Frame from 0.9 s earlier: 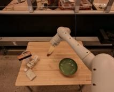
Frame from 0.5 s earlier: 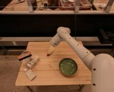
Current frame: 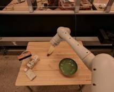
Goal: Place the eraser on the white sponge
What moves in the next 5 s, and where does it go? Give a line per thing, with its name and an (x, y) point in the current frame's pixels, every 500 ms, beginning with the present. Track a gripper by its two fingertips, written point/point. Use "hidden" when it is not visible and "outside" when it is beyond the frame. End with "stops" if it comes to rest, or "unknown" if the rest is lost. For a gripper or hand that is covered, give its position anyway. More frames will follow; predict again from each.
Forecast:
orange and black eraser: (24, 56) (24, 56) (24, 56) (24, 56) (24, 56) (24, 56) (24, 56) (24, 56) (24, 55) (24, 53) (26, 57)
robot's right gripper: (50, 44)/(49, 53) (50, 44)/(49, 53) (50, 44)/(49, 53) (49, 43)/(48, 52) (38, 43)/(37, 52) (30, 46)/(30, 56) (28, 49)/(30, 59) (28, 52)/(29, 59) (29, 52)/(29, 55) (30, 50)/(30, 52) (32, 54)/(32, 56)

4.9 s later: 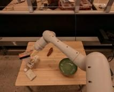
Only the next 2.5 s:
orange and black eraser: (26, 55) (28, 65) (28, 65) (28, 68) (29, 71) (29, 73)
robot's right gripper: (32, 53)/(32, 55) (33, 61)/(34, 63) (33, 62)/(34, 64) (32, 71)/(33, 73) (33, 70)/(34, 72) (32, 67)/(36, 74)

